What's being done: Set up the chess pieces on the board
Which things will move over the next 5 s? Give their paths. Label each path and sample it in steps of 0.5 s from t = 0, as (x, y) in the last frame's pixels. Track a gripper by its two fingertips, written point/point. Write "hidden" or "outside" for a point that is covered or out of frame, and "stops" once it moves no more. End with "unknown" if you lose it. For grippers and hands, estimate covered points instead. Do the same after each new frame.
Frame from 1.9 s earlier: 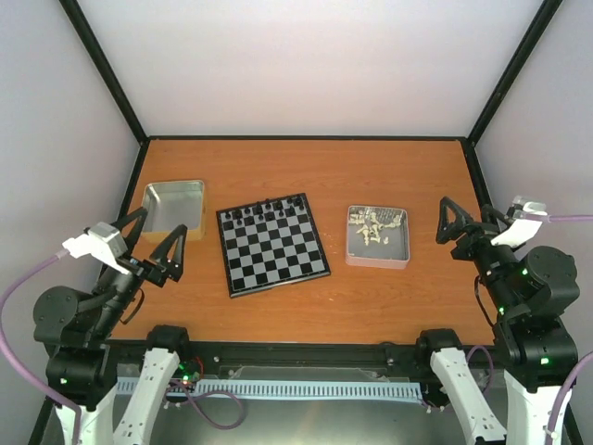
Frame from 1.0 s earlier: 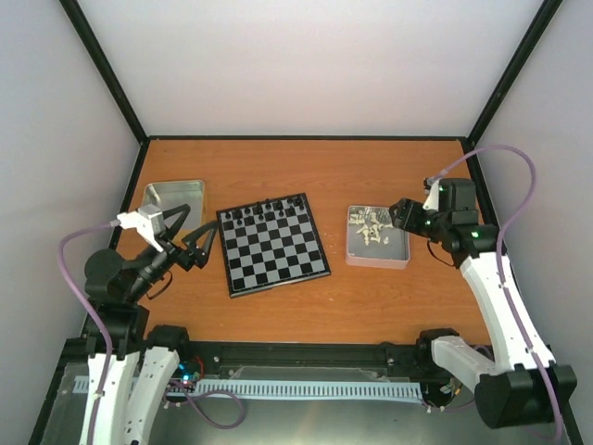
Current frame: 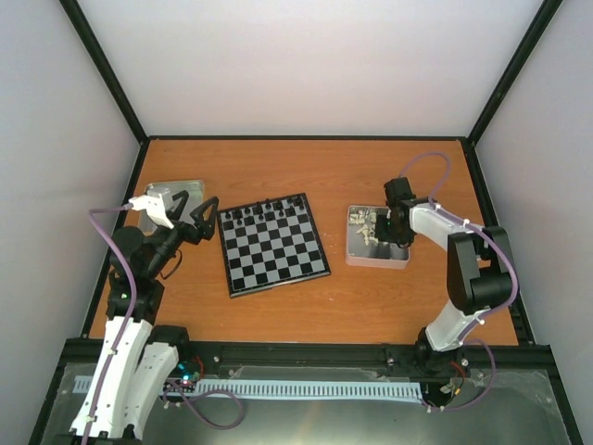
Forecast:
robot's left gripper: (187, 192)/(217, 198) (184, 192)/(214, 197) (181, 192)/(212, 196) (179, 191)/(210, 195) (173, 188)/(206, 191) (170, 188)/(203, 190) (170, 188)/(203, 190) (170, 188)/(204, 190) (172, 188)/(205, 189) (177, 190)/(209, 191) (177, 190)/(209, 191)
robot's right gripper: (382, 237)/(390, 238) (382, 237)/(389, 238) (387, 235)/(389, 236) (356, 206)/(357, 206) (311, 233)/(313, 233) (312, 251)/(313, 250) (314, 254)/(315, 254) (312, 252)/(313, 251) (307, 242)/(322, 238) (367, 216)/(382, 218) (373, 235)/(385, 235)

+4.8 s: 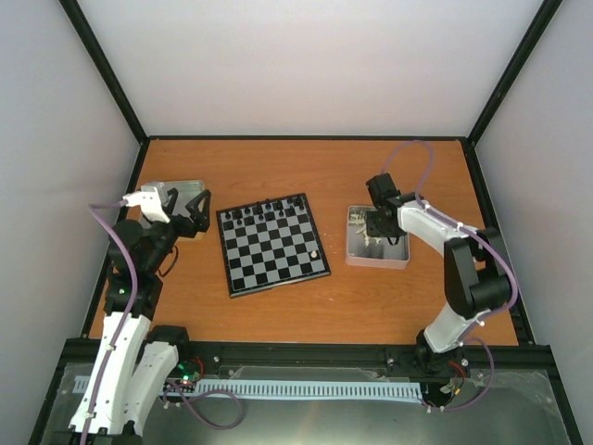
white chess queen: (363, 230) hidden hidden hidden hidden (353, 207) (305, 233) (285, 244) (281, 246) (281, 245) (277, 227)
robot's left gripper: (177, 190)/(209, 191) (177, 190)/(209, 191) (176, 190)/(208, 191) (176, 190)/(208, 191) (177, 190)/(209, 191) (194, 192)/(222, 197) (257, 219)/(269, 223) (277, 239)/(281, 238) (280, 243)/(283, 242) (281, 243)/(282, 243) (275, 218)/(276, 217)
robot's right gripper: (377, 230)/(388, 230) (373, 238)/(382, 237) (369, 234)/(377, 234) (369, 236)/(379, 237) (369, 230)/(374, 230) (364, 222)/(366, 222) (299, 244)/(300, 244) (286, 251)/(287, 250) (282, 253)/(283, 251) (280, 255)/(284, 250) (283, 234)/(292, 237)

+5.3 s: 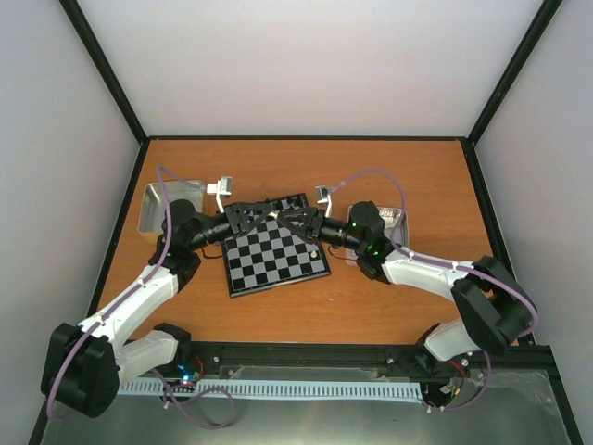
white chess queen: (273, 214) (273, 216) (272, 218) (271, 224) (282, 249) hidden hidden hidden hidden hidden (271, 275)
robot's left gripper: (272, 209)/(272, 208) (272, 211)/(272, 209) (272, 211)/(272, 210) (262, 216)/(268, 205) (187, 187)/(221, 180) (156, 195)/(195, 183) (150, 198)/(189, 185) (151, 198)/(189, 186) (151, 199)/(189, 186) (151, 199)/(190, 186) (163, 196)/(201, 187)
robot's right gripper: (278, 216)/(281, 221) (277, 211)/(277, 215) (275, 215)/(275, 217) (272, 219)/(273, 220) (289, 260)/(291, 260) (278, 275)/(281, 273) (268, 276)/(271, 274) (269, 275)/(272, 273) (271, 275)/(273, 273) (263, 274)/(275, 266) (303, 226)/(319, 223)

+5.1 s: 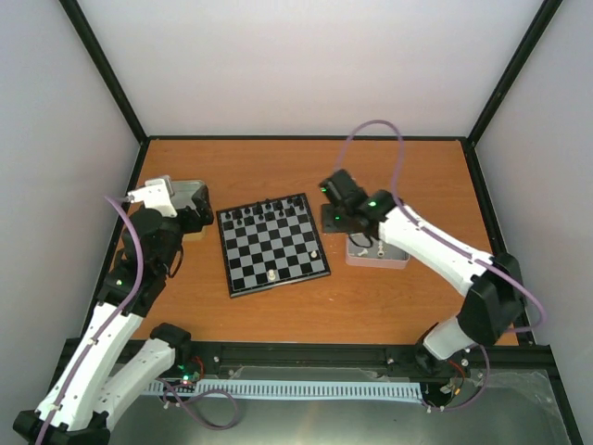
white chess bishop: hidden hidden hidden hidden hidden hidden (307, 216) (290, 225) (276, 231) (267, 234) (255, 244)
robot's left gripper: (168, 194)/(206, 188) (182, 194)/(218, 191) (188, 195)/(223, 192) (190, 195)/(225, 192) (193, 194)/(227, 192) (244, 204)/(266, 207) (274, 217)/(280, 219) (278, 224)/(280, 225) (278, 226)/(279, 226) (261, 223)/(262, 224) (226, 222)/(228, 222)
robot's right gripper: (324, 219)/(341, 218) (370, 219)/(386, 221) (376, 225)/(384, 226) (376, 224)/(385, 225) (374, 224)/(380, 224) (350, 213)/(354, 213) (295, 229)/(296, 226) (281, 236)/(282, 233) (278, 238)/(281, 232) (287, 244)/(295, 236) (297, 232)/(310, 226)

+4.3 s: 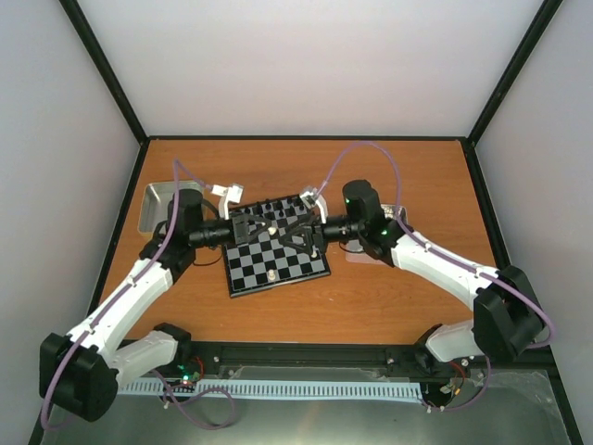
white chess bishop: (271, 230) (260, 240) (248, 249) hidden hidden hidden hidden hidden (259, 277) stops
robot's left gripper: (270, 224)/(271, 224) (236, 223)/(237, 222) (246, 246)/(247, 246) (254, 263)/(256, 264) (259, 267)/(260, 267) (260, 269)/(262, 269) (260, 271)/(262, 272) (259, 271)/(263, 272) (253, 263)/(265, 266) (232, 216)/(260, 216) (239, 213)/(268, 215)
robot's right gripper: (280, 241)/(285, 231) (295, 235)/(307, 228) (297, 232)/(311, 227) (300, 230)/(314, 226) (301, 231)/(315, 227) (303, 230)/(317, 227) (303, 230)/(317, 227) (304, 229)/(317, 226) (305, 229)/(318, 226) (349, 220)/(368, 223) (368, 227)/(384, 229)

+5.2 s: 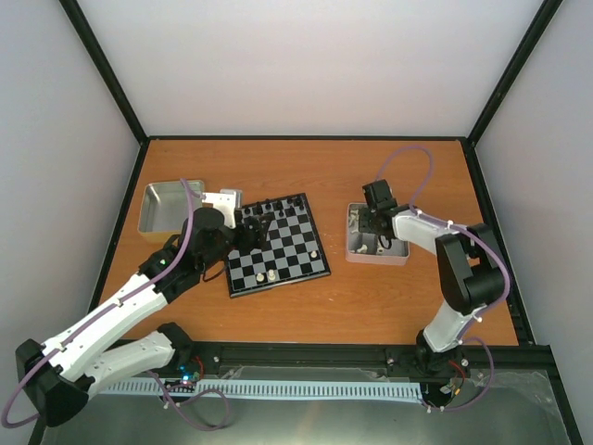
robot's left gripper: (241, 214)/(270, 217) (241, 214)/(270, 217) (240, 214)/(269, 217) (258, 226)/(284, 227) (273, 221)/(294, 216) (290, 235)/(299, 232) (293, 243)/(299, 240) (293, 242)/(299, 234) (293, 245)/(296, 239) (293, 247)/(295, 243) (294, 246)/(295, 244)
robot's right gripper: (366, 221)/(380, 222) (368, 217)/(377, 217) (369, 214)/(372, 214) (354, 213)/(357, 213) (311, 236)/(312, 235) (298, 244)/(299, 242) (294, 239)/(295, 238) (295, 241)/(296, 239) (291, 244)/(293, 241) (292, 248)/(293, 246) (285, 252)/(297, 233)

